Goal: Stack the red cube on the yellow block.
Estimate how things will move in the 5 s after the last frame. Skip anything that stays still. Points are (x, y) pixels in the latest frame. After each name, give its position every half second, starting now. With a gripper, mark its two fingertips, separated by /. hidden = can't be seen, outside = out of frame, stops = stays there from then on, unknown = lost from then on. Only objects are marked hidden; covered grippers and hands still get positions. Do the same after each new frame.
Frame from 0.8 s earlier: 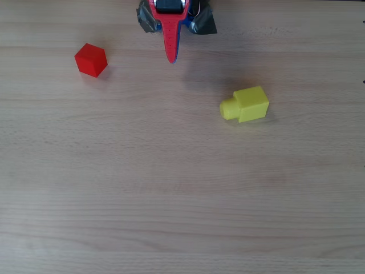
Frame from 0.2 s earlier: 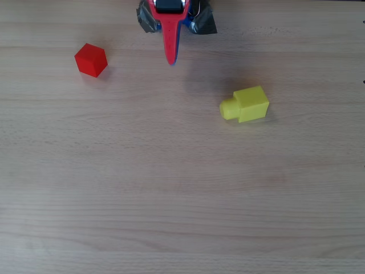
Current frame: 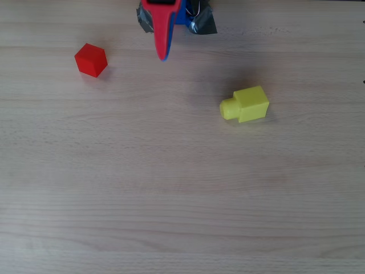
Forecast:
red cube: (91, 60) (91, 60) (91, 60) (91, 60) (91, 60) (93, 58) (100, 56) (142, 63) (208, 68) (244, 81) (253, 85)
red and blue gripper: (162, 59)/(164, 60) (104, 37)/(109, 37) (88, 50)/(99, 40) (83, 55)/(100, 37) (79, 60)/(100, 35) (82, 63)/(101, 38) (90, 65)/(106, 42) (135, 72)/(143, 53) (207, 79)/(203, 58) (246, 92)/(236, 71) (255, 97)/(245, 74)

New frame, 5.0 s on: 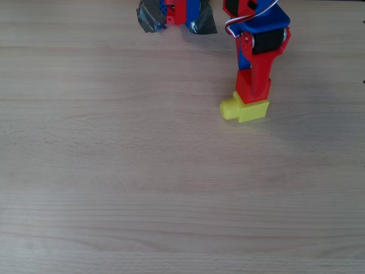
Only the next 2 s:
red and blue gripper: (255, 97)/(245, 74) (262, 103)/(246, 77) (217, 70)/(212, 63) (185, 61)/(185, 59) (168, 59)/(170, 58)

